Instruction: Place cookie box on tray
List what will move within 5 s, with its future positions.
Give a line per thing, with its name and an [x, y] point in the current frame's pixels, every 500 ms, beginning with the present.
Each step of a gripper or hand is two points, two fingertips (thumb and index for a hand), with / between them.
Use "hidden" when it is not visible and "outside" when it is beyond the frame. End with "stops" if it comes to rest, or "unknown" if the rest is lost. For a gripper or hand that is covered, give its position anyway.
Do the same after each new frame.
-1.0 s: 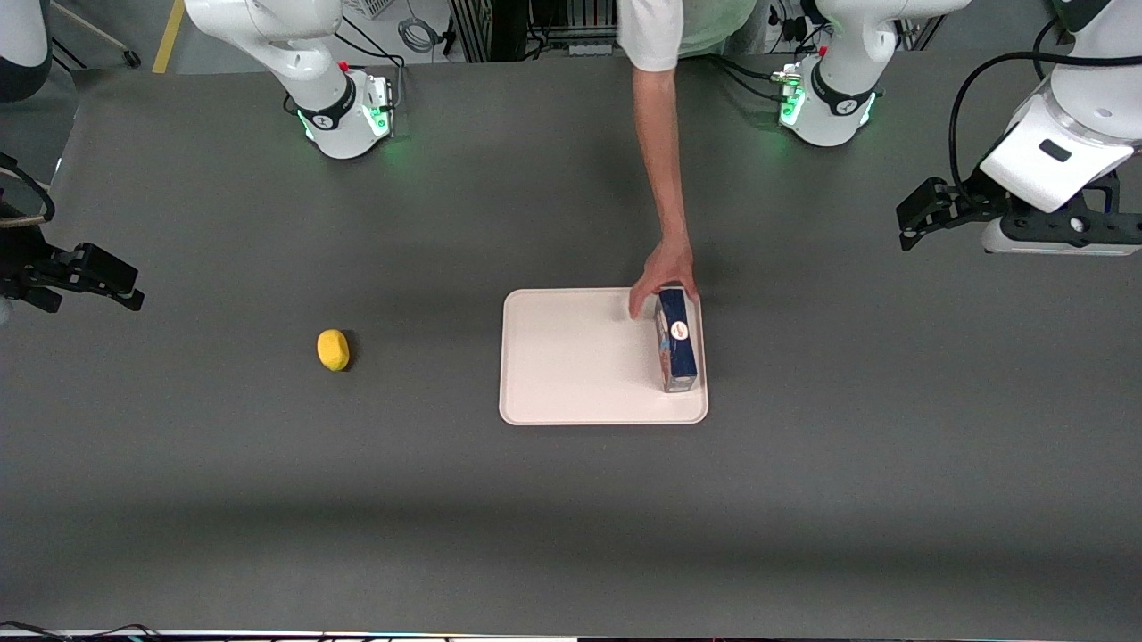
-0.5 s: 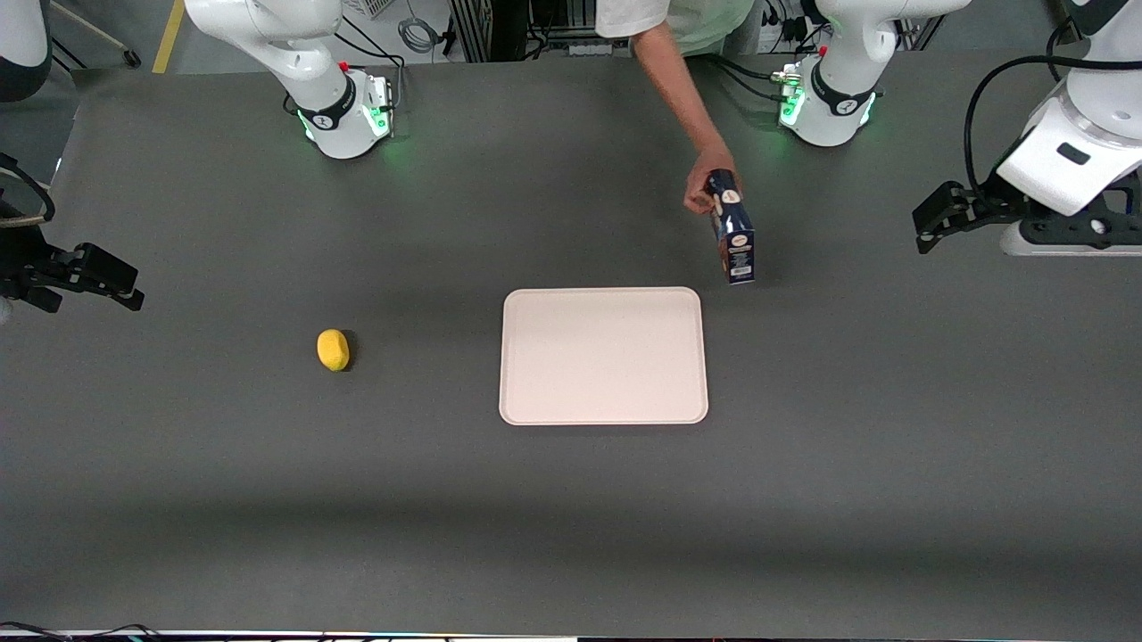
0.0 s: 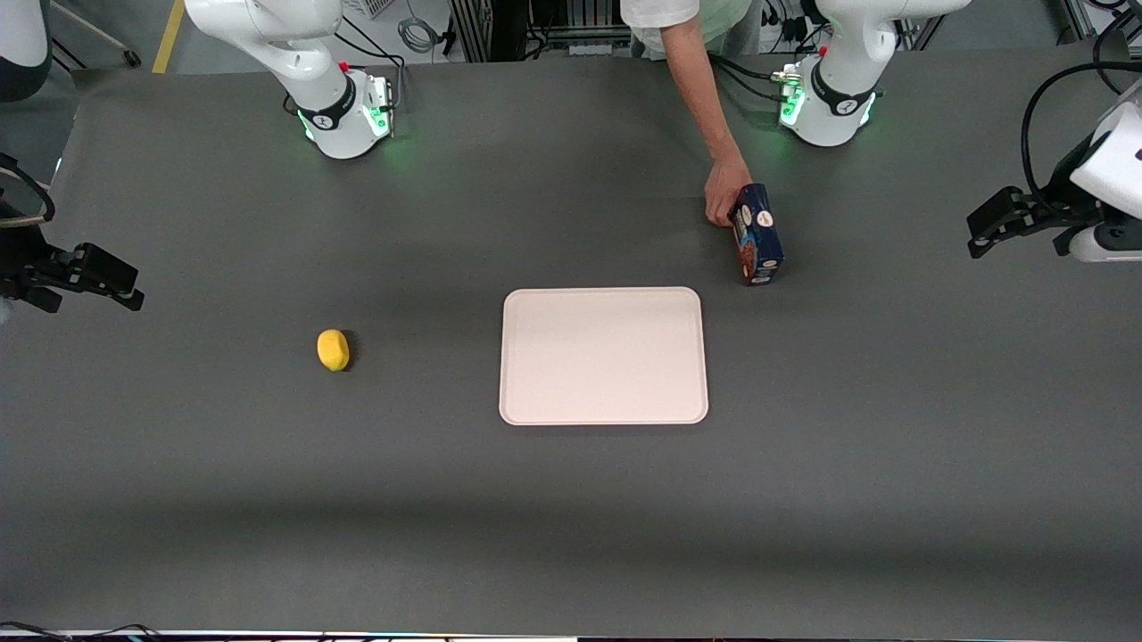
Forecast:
right gripper: [974, 255]/[969, 225] [982, 255]/[977, 223] [987, 258]/[982, 226] [988, 260]/[983, 228] [983, 260]/[978, 228] [983, 260]/[978, 228] [983, 260]/[978, 228] [979, 258]/[975, 227] [951, 253]/[946, 223] [896, 246]/[888, 220] [823, 230]/[812, 209]
human hand: [748, 193]/[726, 225] [751, 200]/[731, 232] [743, 199]/[720, 222] [699, 123]/[684, 147] [698, 37]/[680, 64] outside outside outside outside outside outside

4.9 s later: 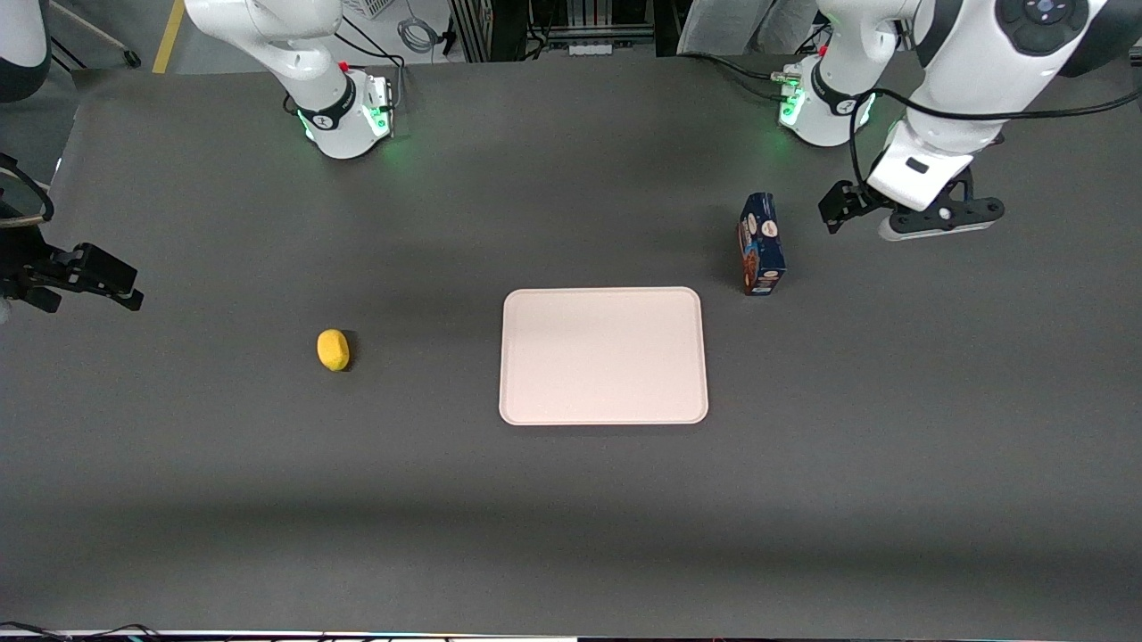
blue cookie box: [760, 243] [760, 243] [760, 243] [760, 243] [760, 243] [760, 243] [760, 243] [746, 244] [763, 242] [784, 230] [771, 213]
right gripper: [831, 230]/[821, 209] [783, 230]/[772, 212] [764, 232]/[753, 214] [753, 239]/[746, 221] [744, 244]/[739, 227] [744, 246]/[739, 228] [744, 246]/[738, 228] [730, 241]/[725, 223] [744, 234]/[737, 215] [765, 215]/[756, 194] [753, 198]/[742, 174]
human hand: outside outside outside outside outside outside [779, 40]/[766, 75] [804, 62]/[785, 92] outside outside outside

